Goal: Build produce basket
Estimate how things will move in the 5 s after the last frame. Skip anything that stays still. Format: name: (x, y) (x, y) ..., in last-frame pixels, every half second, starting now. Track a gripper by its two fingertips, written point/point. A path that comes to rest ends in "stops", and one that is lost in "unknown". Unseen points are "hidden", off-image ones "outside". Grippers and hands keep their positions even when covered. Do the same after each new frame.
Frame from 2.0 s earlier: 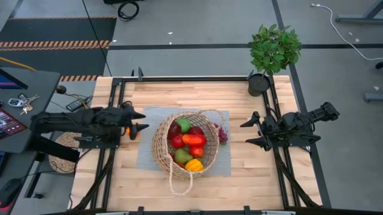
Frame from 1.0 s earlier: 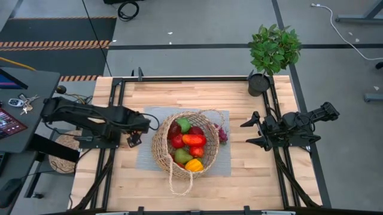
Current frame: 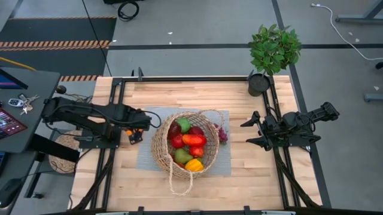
orange: (132, 130) (132, 130) (132, 131) (130, 131) (129, 131) (133, 123) (144, 109) (166, 101) (180, 109) (194, 118) (201, 125)
robot's left gripper: (131, 121)/(136, 133) (132, 122)/(139, 133) (131, 124)/(137, 135) (126, 127)/(131, 138) (128, 128)/(132, 137) (132, 119)/(136, 129) (141, 105)/(146, 114) (161, 96)/(166, 106) (175, 101)/(176, 114) (193, 113)/(191, 126) (200, 111)/(201, 124)

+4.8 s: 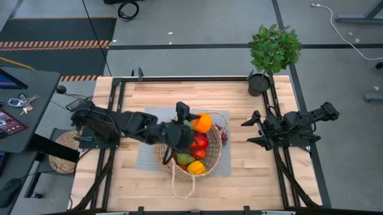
orange: (202, 123) (200, 127) (198, 131) (197, 132) (202, 120) (199, 129) (196, 126) stops
robot's left gripper: (198, 115)/(197, 128) (198, 124)/(198, 137) (194, 132)/(188, 142) (197, 126)/(189, 133) (200, 113)/(192, 120) (201, 129)/(192, 135) (200, 128)/(190, 136) (198, 107)/(195, 121) (171, 98)/(173, 108) (158, 107)/(160, 116) (152, 112)/(155, 120)
robot's right gripper: (246, 139)/(241, 125) (246, 139)/(241, 125) (246, 139)/(241, 125) (246, 139)/(241, 125) (246, 139)/(241, 125) (246, 139)/(241, 125) (247, 139)/(241, 125) (247, 139)/(241, 125) (247, 139)/(241, 125) (248, 136)/(242, 122) (253, 130)/(247, 116)

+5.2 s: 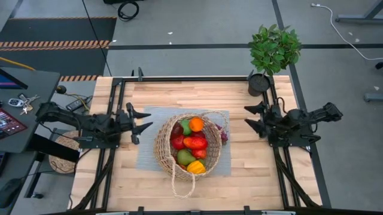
bunch of purple grapes: (220, 133) (220, 133) (220, 133) (220, 133) (220, 133) (219, 132) (218, 128) (216, 125) (216, 115) (220, 100) (228, 90)
robot's left gripper: (151, 115)/(153, 122) (148, 117)/(148, 124) (149, 127)/(149, 132) stops
robot's right gripper: (245, 120)/(244, 108) (235, 128)/(235, 114) (234, 130)/(233, 116) (226, 134)/(229, 122) (219, 138)/(223, 125) (218, 137)/(222, 125) (216, 135)/(220, 125) (216, 129)/(218, 124) (216, 120)/(218, 115) (223, 102)/(227, 98) (232, 92)/(237, 89)

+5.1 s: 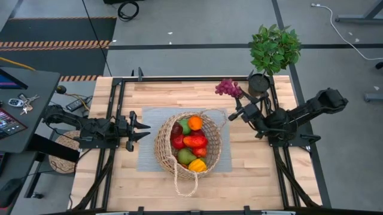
bunch of purple grapes: (229, 88) (218, 86) (216, 90) (214, 95) (210, 118) (198, 137) (202, 145) (199, 137) stops
robot's right gripper: (233, 91)/(238, 88) (223, 88)/(227, 83) (219, 91)/(223, 85) (221, 97)/(223, 90) (216, 120)/(216, 113) (202, 138)/(201, 133) (205, 145)/(204, 141) (200, 140)/(198, 132) (208, 144)/(205, 128) (222, 139)/(219, 124) (239, 134)/(236, 120)

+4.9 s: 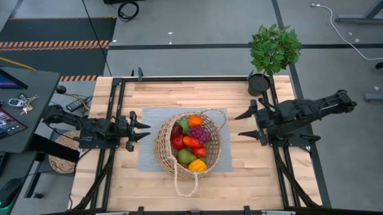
robot's right gripper: (237, 134)/(234, 119) (246, 134)/(242, 121) (245, 125)/(244, 113) stops

